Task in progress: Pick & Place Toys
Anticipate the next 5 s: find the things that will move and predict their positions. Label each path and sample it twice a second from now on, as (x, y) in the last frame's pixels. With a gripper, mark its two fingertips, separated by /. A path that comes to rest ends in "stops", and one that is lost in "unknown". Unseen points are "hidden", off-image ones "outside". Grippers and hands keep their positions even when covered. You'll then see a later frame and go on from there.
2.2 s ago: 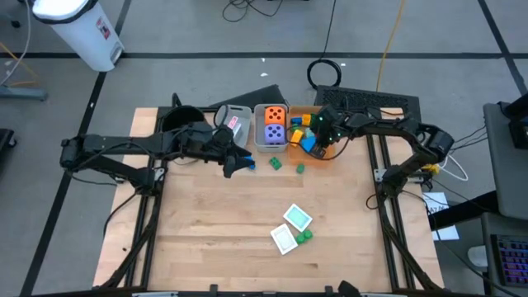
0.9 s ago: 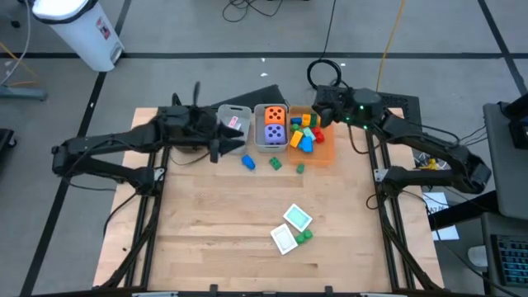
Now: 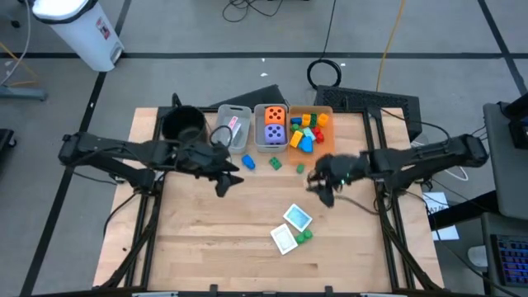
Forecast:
robot's left gripper: (239, 168)/(244, 179) (256, 179)/(260, 189) (238, 156)/(244, 168) (247, 151)/(259, 154) (252, 159)/(258, 171) (254, 144)/(248, 158) (251, 151)/(242, 161) (253, 158)/(244, 167) (254, 154)/(246, 164) (253, 156)/(245, 165) (251, 158)/(242, 167)
robot's right gripper: (305, 188)/(307, 181) (310, 213)/(311, 204) (314, 210)/(315, 201) (314, 199)/(317, 191) (324, 189)/(325, 180) (325, 184)/(328, 175) (322, 178)/(327, 172) stops

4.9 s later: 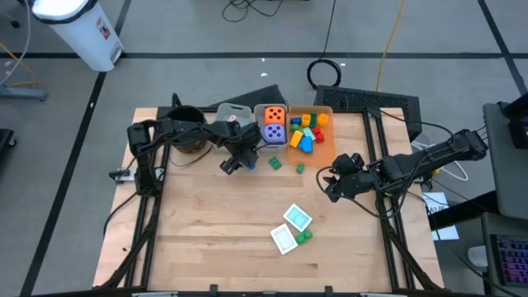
blue toy block: (248, 163) hidden (287, 166) (290, 169) (292, 170) (292, 169) (292, 170) (292, 170) (296, 165) (303, 154) (311, 141)
robot's left gripper: (251, 157)/(243, 167) (250, 162)/(245, 167) (274, 162)/(272, 170) (291, 168)/(289, 175) (292, 166)/(291, 173) (292, 168)/(291, 175) (291, 168)/(291, 176) (292, 167)/(291, 177) (289, 161)/(289, 174) (267, 121)/(268, 134) (253, 112)/(254, 125)
robot's right gripper: (324, 178)/(329, 172) (324, 178)/(329, 172) (319, 178)/(323, 172) (306, 178)/(309, 169) (297, 178)/(300, 166) (292, 175)/(294, 164) (293, 172)/(294, 167) (293, 172)/(294, 167) (297, 170)/(298, 164) (304, 145)/(306, 141) (313, 140)/(315, 137)

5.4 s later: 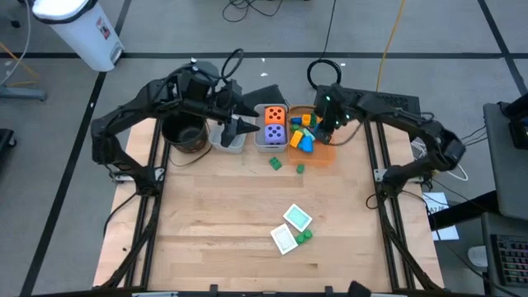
robot's left gripper: (258, 115)/(259, 128) (259, 116)/(260, 129) (259, 115)/(260, 128) (259, 113)/(260, 126) (259, 111)/(261, 125) (259, 111)/(261, 125) (259, 111)/(261, 125) (259, 111)/(261, 125) (266, 102)/(267, 116) (264, 136)/(265, 148) (266, 185)/(266, 197)
robot's right gripper: (316, 130)/(319, 126) (322, 126)/(324, 122) (321, 126)/(323, 122) (324, 122)/(326, 118) (323, 124)/(325, 120) (325, 129)/(327, 125) (321, 131)/(323, 126) (321, 132)/(325, 122) (321, 115)/(329, 104) (315, 127)/(319, 118) (306, 194)/(305, 183)

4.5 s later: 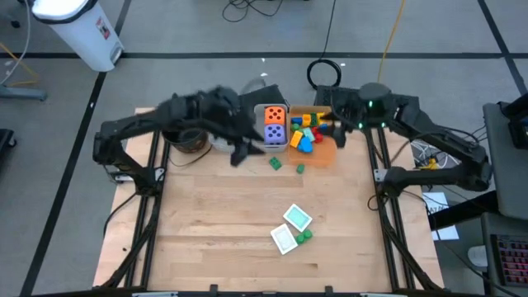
green toy block: (304, 237) (304, 237) (304, 237) (304, 237) (304, 237) (304, 237) (304, 236) (304, 236) (304, 223) (304, 192) (309, 160)
robot's left gripper: (264, 136)/(265, 148) (266, 185)/(266, 197) (262, 192)/(263, 204) (262, 190)/(263, 202) (262, 190)/(263, 202) (262, 190)/(263, 202) (262, 190)/(263, 202) (262, 190)/(263, 202) (262, 189)/(263, 200) (263, 179)/(265, 189) (263, 179)/(264, 188)
robot's right gripper: (315, 127)/(319, 118) (306, 194)/(305, 183) (314, 236)/(311, 222) (310, 241)/(305, 227) (310, 240)/(305, 226) (308, 239)/(304, 229) (308, 240)/(305, 231) (307, 238)/(306, 233) (310, 233)/(309, 228) (307, 191)/(308, 185) (316, 128)/(319, 125)

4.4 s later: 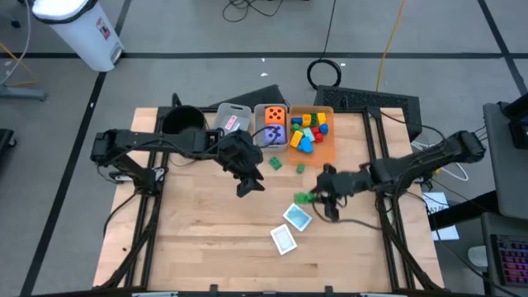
green toy block: (304, 198) (308, 166) (313, 135) (310, 126) (304, 131) (303, 131) (303, 131) (306, 130) stops
robot's left gripper: (263, 180)/(264, 191) (263, 179)/(264, 188) (263, 179)/(264, 188) (265, 169)/(265, 179) (264, 161)/(263, 171) (264, 161)/(263, 171) (264, 161)/(263, 171) (259, 167)/(258, 177) (241, 173)/(239, 184) (237, 175)/(234, 188) (234, 180)/(231, 193)
robot's right gripper: (309, 202)/(309, 197) (311, 135)/(314, 132) (321, 123)/(325, 120) (313, 130)/(317, 128) (308, 136)/(312, 134) (310, 135)/(313, 133) (306, 136)/(313, 133) (300, 126)/(308, 122) (289, 160)/(293, 153) (284, 226)/(287, 217) (284, 234)/(287, 225)

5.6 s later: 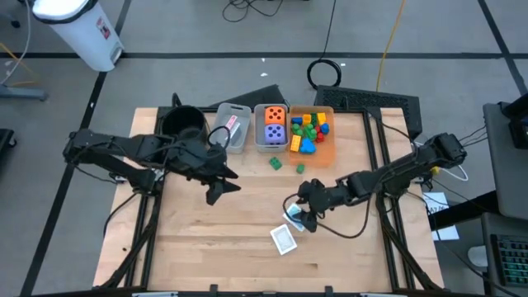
robot's left gripper: (238, 177)/(240, 188) (250, 184)/(253, 195) (250, 186)/(253, 197) stops
robot's right gripper: (292, 217)/(296, 205) (284, 219)/(290, 206) (285, 218)/(290, 204) (287, 228)/(293, 212) (284, 220)/(292, 205) (285, 218)/(294, 203) (289, 214)/(299, 194) (287, 226)/(300, 210) (288, 223)/(301, 207) stops

